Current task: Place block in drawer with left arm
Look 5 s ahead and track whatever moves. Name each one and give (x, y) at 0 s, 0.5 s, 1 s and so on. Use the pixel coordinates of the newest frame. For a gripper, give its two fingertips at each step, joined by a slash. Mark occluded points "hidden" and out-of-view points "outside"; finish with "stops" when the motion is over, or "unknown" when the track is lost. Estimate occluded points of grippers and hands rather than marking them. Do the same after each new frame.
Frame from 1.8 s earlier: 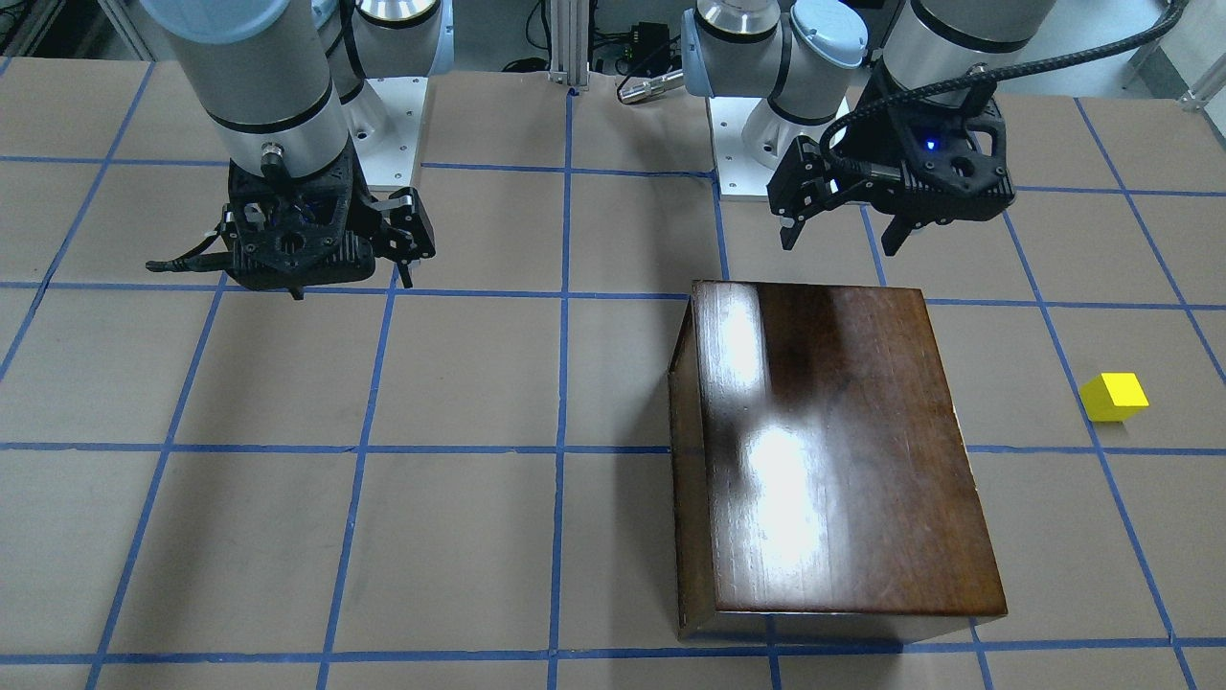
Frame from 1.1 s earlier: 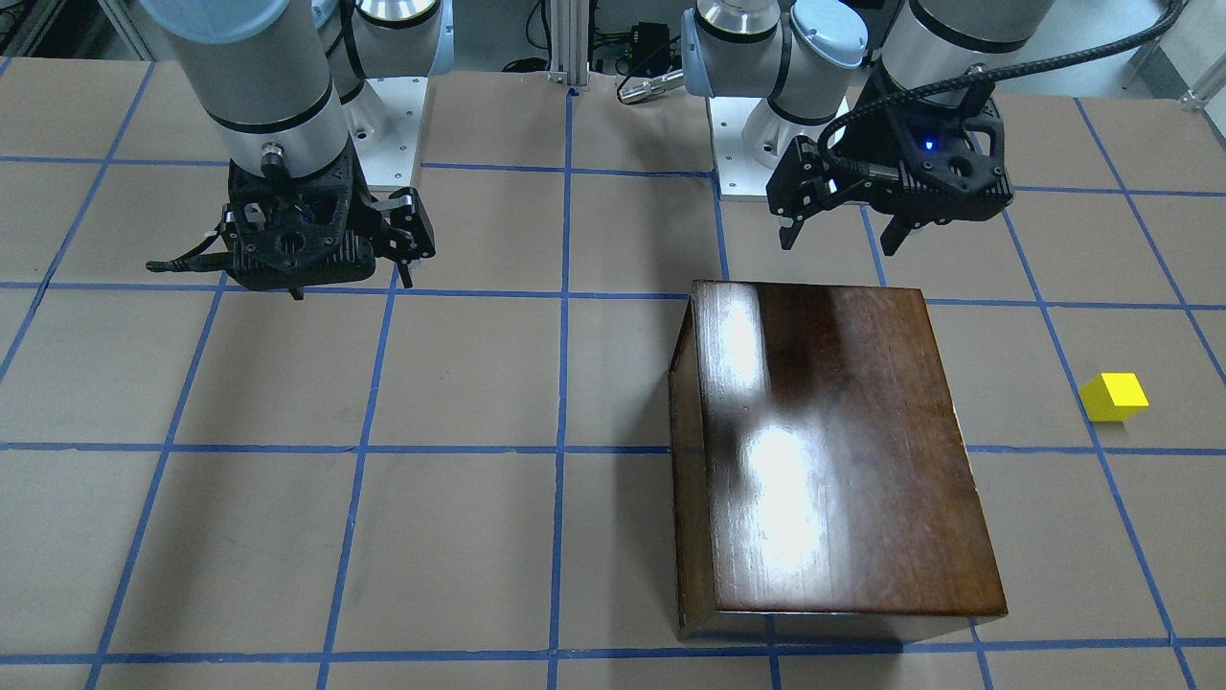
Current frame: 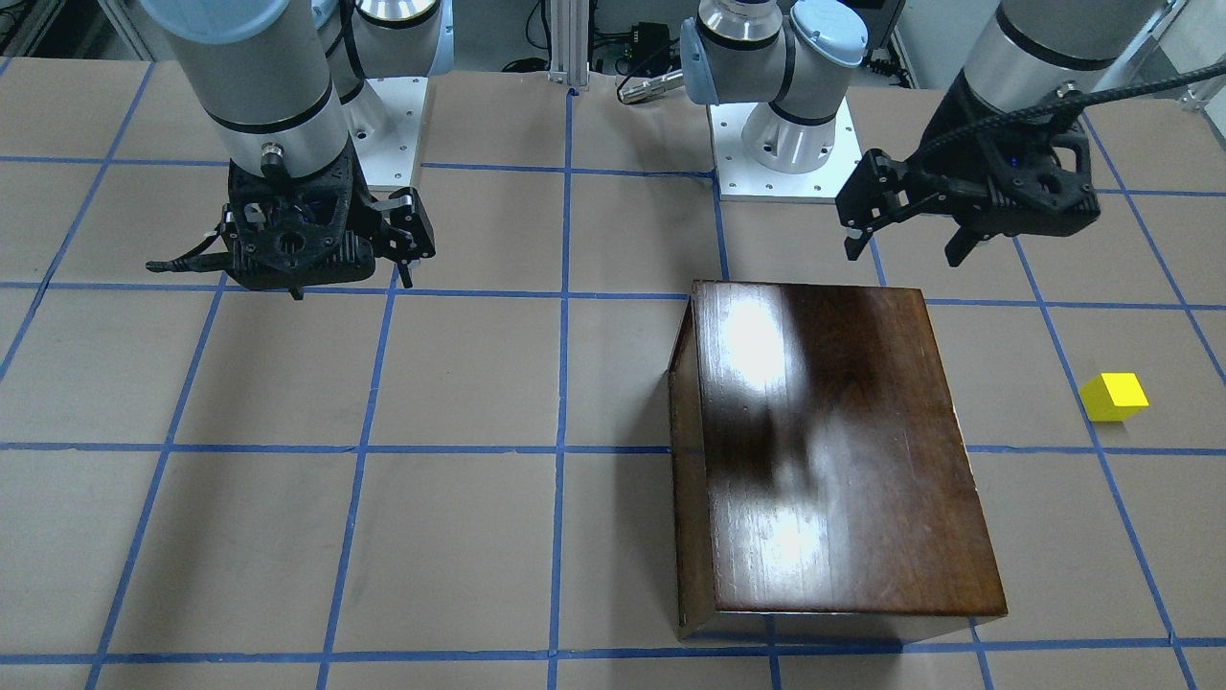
wooden drawer with pale interior: hidden hidden hidden hidden hidden hidden hidden hidden hidden (904, 458) (934, 458)
robot's left gripper: (947, 259)/(855, 253) (1070, 262)/(981, 251) (1171, 260)/(1089, 248) (1173, 306)/(1103, 291) (1116, 383)/(1066, 367) (1070, 423)/(1028, 407) (1023, 466)/(980, 448) (997, 480)/(954, 461) (992, 484)/(949, 466) (1013, 482)/(967, 464) (1050, 465)/(1003, 451)

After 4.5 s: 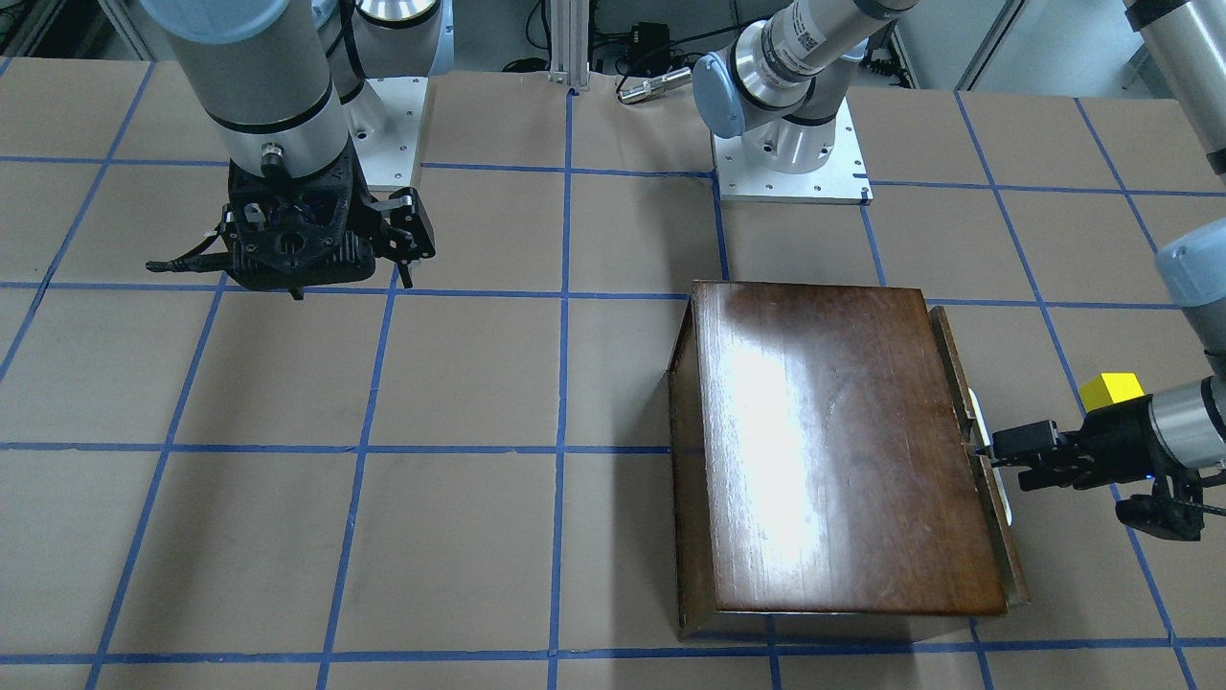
wooden drawer with pale interior: (904, 458) (935, 458) (965, 458) (984, 459) (993, 459) stops
robot's left gripper: (1015, 482)/(968, 464) (1051, 464)/(1004, 450) (1080, 447)/(1032, 434) (1101, 436)/(1053, 423) (1121, 430)/(1071, 417) (1177, 411)/(1119, 398) (1209, 374)/(1143, 354) (1218, 354)/(1153, 309) (1214, 331)/(1130, 294) (1085, 306)/(986, 280) (947, 294)/(852, 291)

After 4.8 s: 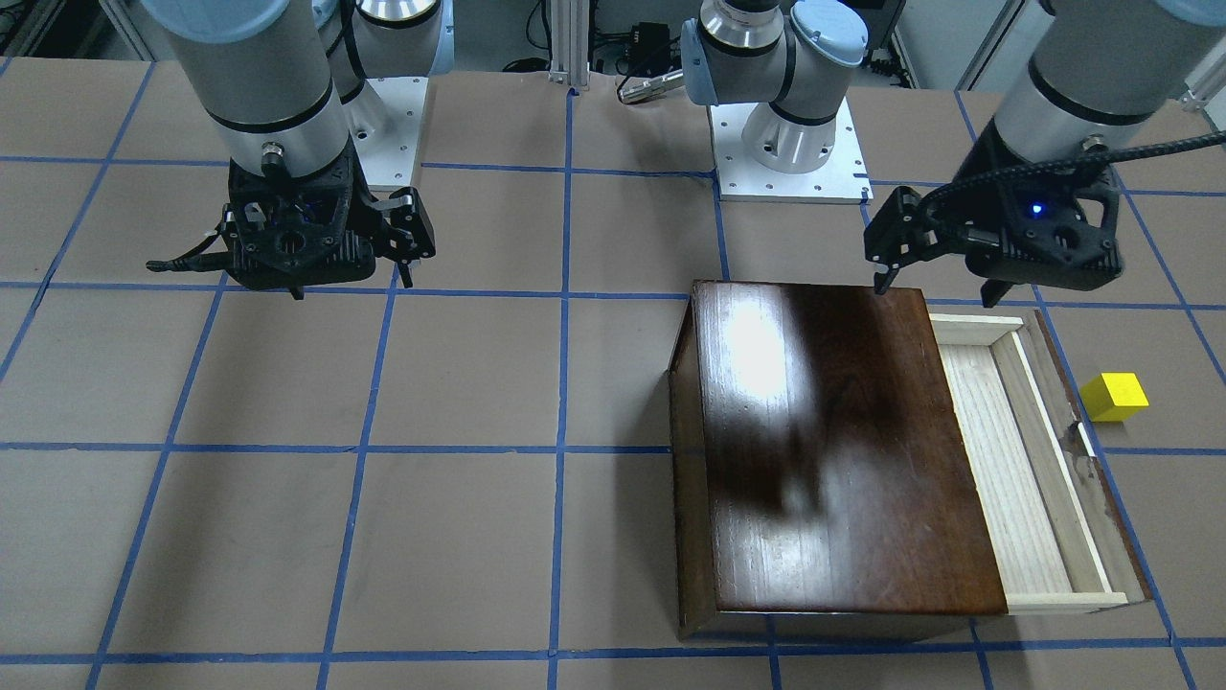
robot's left gripper: (982, 300)/(884, 287) (934, 291)/(840, 293) (930, 292)/(836, 293) (931, 290)/(837, 290) (978, 292)/(880, 283) (1104, 295)/(1004, 275) (1197, 298)/(1109, 259) (1199, 323)/(1128, 273) (1175, 354)/(1124, 300) (1171, 389)/(1131, 334) (1152, 410)/(1117, 354)

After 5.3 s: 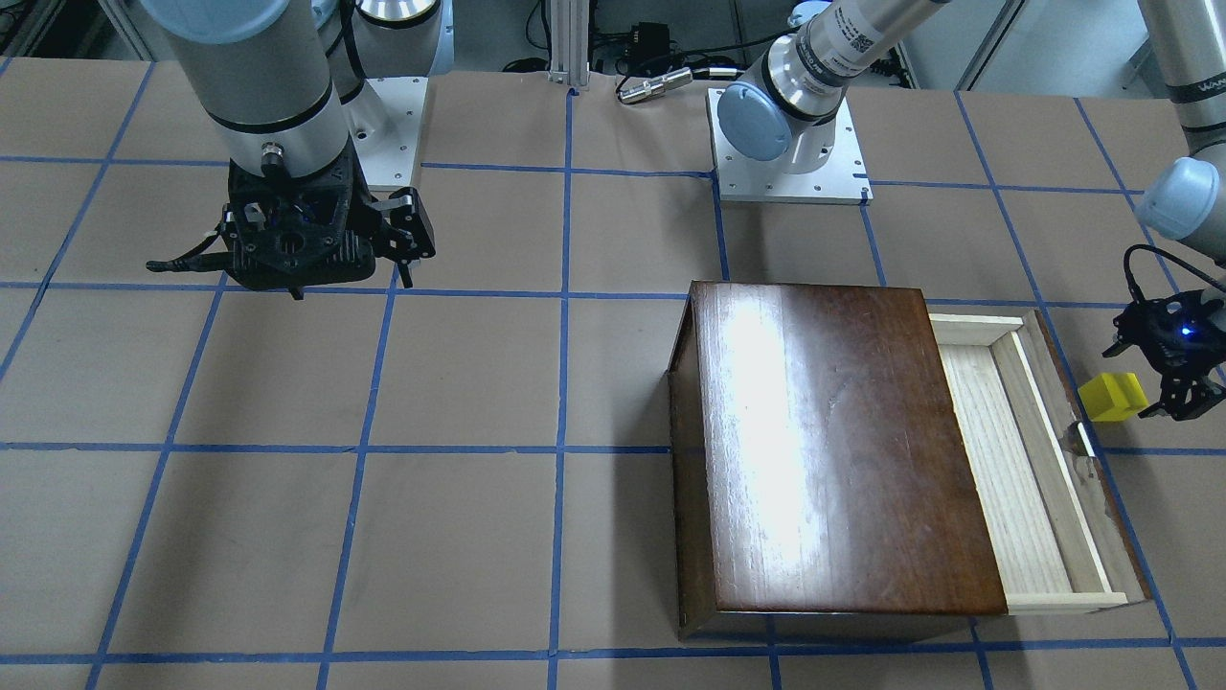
yellow block: (1113, 397) (1113, 397) (1111, 397) (1110, 398) (1113, 398) (1117, 398) (1121, 397) (1144, 390) (1175, 380) (1111, 403) (1043, 427)
robot's left gripper: (1141, 414)/(1108, 359) (1131, 421)/(1099, 366) (1120, 426)/(1090, 373) (1112, 421)/(1095, 389) (1114, 422)/(1097, 390) (1114, 422)/(1097, 391) (1119, 422)/(1101, 390) (1158, 417)/(1135, 383) (1193, 408)/(1164, 370) (1135, 432)/(1106, 390) (1032, 460)/(1010, 417)

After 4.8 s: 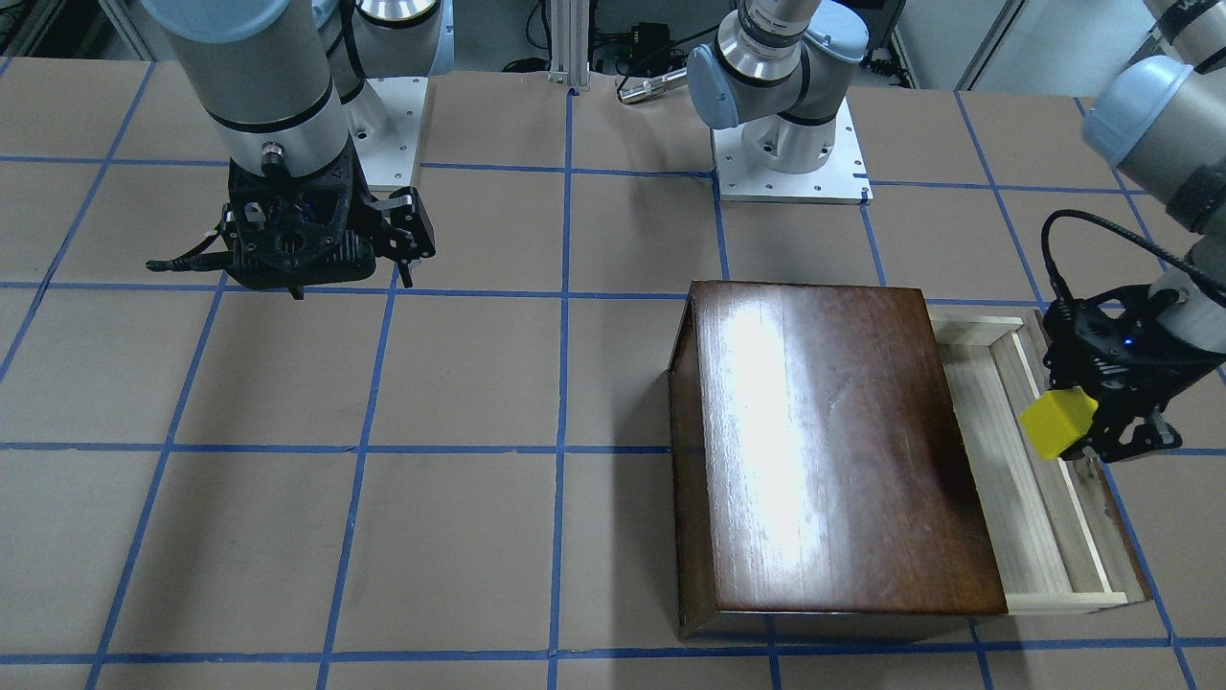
yellow block: (1057, 422) (1022, 434) (989, 445) stops
robot's left gripper: (1068, 453)/(1042, 410) (1006, 467)/(986, 424) (991, 473)/(972, 430) (1016, 479)/(978, 407) (1036, 405)/(980, 337) (1018, 316)/(947, 255) (956, 291)/(867, 247) (870, 271)/(775, 252) (842, 256)/(749, 260) (820, 258)/(728, 254) (818, 258)/(726, 251)

